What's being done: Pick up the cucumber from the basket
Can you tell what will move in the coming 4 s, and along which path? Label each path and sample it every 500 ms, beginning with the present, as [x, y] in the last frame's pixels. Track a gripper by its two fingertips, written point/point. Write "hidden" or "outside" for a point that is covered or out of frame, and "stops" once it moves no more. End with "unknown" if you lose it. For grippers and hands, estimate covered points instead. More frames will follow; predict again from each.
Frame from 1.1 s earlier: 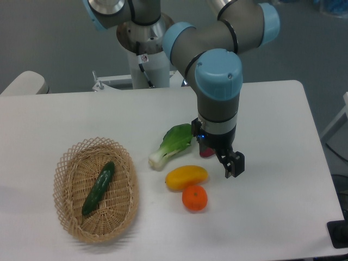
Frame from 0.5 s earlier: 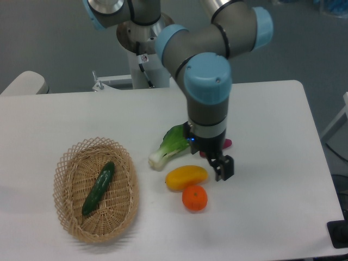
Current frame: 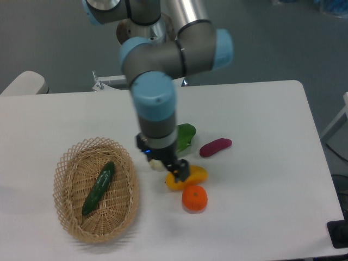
dark green cucumber: [98, 188] [98, 188] [98, 188] [98, 188] [97, 188] [101, 191] [111, 198] [155, 194] [200, 185]
gripper: [179, 179]/[153, 160] [136, 182]/[108, 170] [121, 185]/[93, 176] [110, 186]/[84, 175] [108, 189]/[87, 181] [101, 189]/[93, 185] [108, 198]/[100, 193] [159, 197]/[151, 192] [212, 188]/[204, 181]

